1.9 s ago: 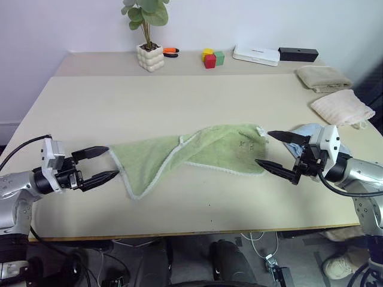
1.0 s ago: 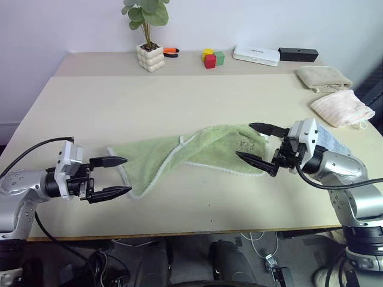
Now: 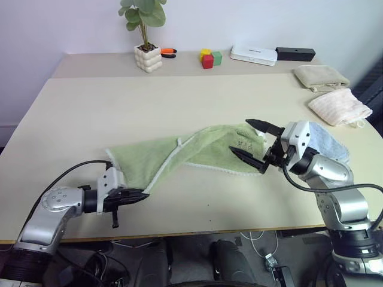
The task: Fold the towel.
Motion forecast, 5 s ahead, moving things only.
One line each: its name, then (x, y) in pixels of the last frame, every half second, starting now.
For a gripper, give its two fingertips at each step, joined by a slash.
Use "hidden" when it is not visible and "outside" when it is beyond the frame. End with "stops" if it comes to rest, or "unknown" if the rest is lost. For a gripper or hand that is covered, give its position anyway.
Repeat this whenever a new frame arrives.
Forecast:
green towel: (187, 154) (179, 164) (176, 169) (175, 169) (176, 166) (177, 166) (175, 169) (179, 166) stops
left gripper: (147, 192)/(150, 195) (127, 211)/(130, 215) (123, 220)/(126, 225) (133, 219)/(136, 224) (138, 212)/(141, 216) (135, 205)/(138, 208) (133, 199)/(136, 203) (134, 200)/(137, 204) (134, 201)/(137, 205) stops
right gripper: (245, 120)/(229, 146) (253, 108)/(235, 125) (246, 114)/(230, 126) (236, 128)/(231, 132) (234, 124)/(231, 127) (238, 125)/(235, 132) (245, 148)/(239, 171) (243, 128)/(234, 152) (241, 111)/(227, 128) (238, 113)/(226, 125) (235, 121)/(228, 128)

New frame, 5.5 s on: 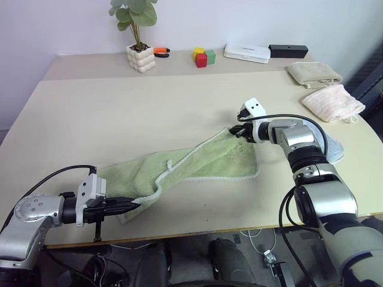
green towel: (177, 166) (182, 151) (184, 128) (173, 79) (168, 134) (178, 146) (178, 146) (179, 150) (180, 165) (180, 164) (182, 158)
left gripper: (138, 201)/(141, 204) (118, 153)/(121, 156) (102, 101)/(106, 103) (86, 47)/(90, 50) (99, 139)/(102, 142) (106, 167)/(109, 170) (108, 164)/(111, 167) (108, 169)/(111, 172) (98, 196)/(101, 200) (97, 172)/(100, 176) (107, 144)/(110, 147)
right gripper: (232, 128)/(229, 131) (246, 111)/(242, 114) (256, 88)/(253, 89) (257, 38)/(253, 40) (245, 129)/(241, 133) (245, 165)/(244, 170) (250, 160)/(247, 174) (250, 171)/(248, 175) (263, 182)/(265, 187) (268, 167)/(267, 171) (264, 149)/(262, 153)

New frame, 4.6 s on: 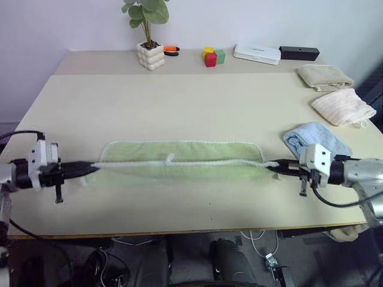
green towel: (180, 163) (183, 157) (185, 156) stops
left gripper: (98, 164)/(101, 168) (109, 139)/(112, 142) (113, 140)/(116, 143) (119, 139)/(122, 143) (111, 130)/(124, 146) (106, 123)/(110, 125) (132, 98)/(136, 98) (145, 131)/(148, 131) (119, 138)/(122, 138) (111, 128)/(124, 132) (118, 121)/(133, 131)
right gripper: (268, 162)/(266, 167) (263, 146)/(260, 150) (261, 142)/(258, 146) (259, 143)/(255, 147) (261, 132)/(249, 153) (259, 119)/(244, 137) (229, 114)/(217, 120) (227, 135)/(222, 137) (243, 138)/(239, 139) (268, 131)/(252, 129) (279, 137)/(262, 135)

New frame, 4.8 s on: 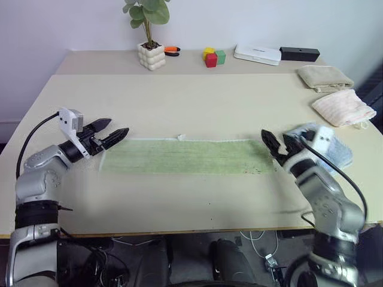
green towel: (187, 157) (186, 157) (186, 157) (187, 156) (191, 156) (189, 155) (182, 156) (179, 156) stops
left gripper: (112, 119)/(129, 128) (126, 123)/(138, 136) (140, 127)/(147, 145) (147, 130)/(151, 151) (144, 130)/(150, 151) (137, 129)/(144, 150) (131, 133)/(139, 155) (130, 134)/(139, 156) (131, 133)/(140, 155) (127, 151)/(135, 167) (129, 177)/(133, 183)
right gripper: (283, 134)/(262, 130) (274, 142)/(263, 143) (265, 149)/(264, 155) (262, 154)/(265, 162) (261, 149)/(261, 152) (227, 148)/(226, 150) (199, 158)/(196, 160) (188, 158)/(179, 171) (197, 134)/(189, 144) (197, 132)/(194, 135) (195, 134)/(190, 140)

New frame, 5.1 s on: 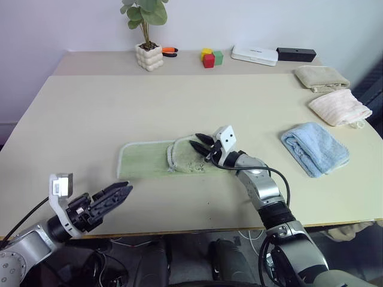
green towel: (178, 157) (178, 157) (179, 157) (179, 158) (182, 157) (191, 154) (198, 152) (206, 151) (208, 155) stops
left gripper: (129, 182)/(133, 187) (126, 184)/(127, 185) (125, 174)/(124, 180) (127, 162)/(126, 173) (134, 155)/(133, 161) (158, 144)/(157, 147) (195, 149)/(194, 152) (224, 151)/(224, 154) (232, 163)/(238, 170) (231, 147)/(238, 163) (201, 129)/(205, 132)
right gripper: (195, 134)/(189, 141) (204, 125)/(192, 151) (218, 140)/(213, 172) (221, 138)/(214, 169) (234, 140)/(227, 167) (246, 143)/(239, 167) (253, 135)/(247, 161) (254, 130)/(246, 158) (256, 127)/(245, 155) (260, 96)/(244, 114) (233, 118)/(228, 122)

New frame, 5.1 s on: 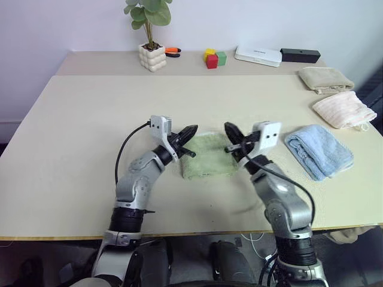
green towel: (208, 155) (209, 157) (209, 158) (208, 157) (206, 157) (206, 157) (211, 157) (206, 148) (186, 130) (111, 114) (93, 124)
left gripper: (194, 125)/(198, 126) (200, 135)/(203, 135) (199, 139)/(202, 140) (188, 126)/(209, 132) (175, 140)/(185, 143) (177, 150)/(179, 151) (194, 153)/(192, 156) (195, 146)/(192, 150) (174, 132)/(172, 135) (104, 121)/(105, 126) (87, 134)/(89, 137)
right gripper: (228, 123)/(225, 123) (218, 135)/(214, 136) (224, 139)/(220, 140) (243, 118)/(217, 124) (237, 124)/(219, 143) (233, 126)/(219, 152) (231, 124)/(216, 149) (234, 124)/(218, 149) (241, 128)/(226, 153) (234, 133)/(223, 160) (231, 134)/(223, 162)

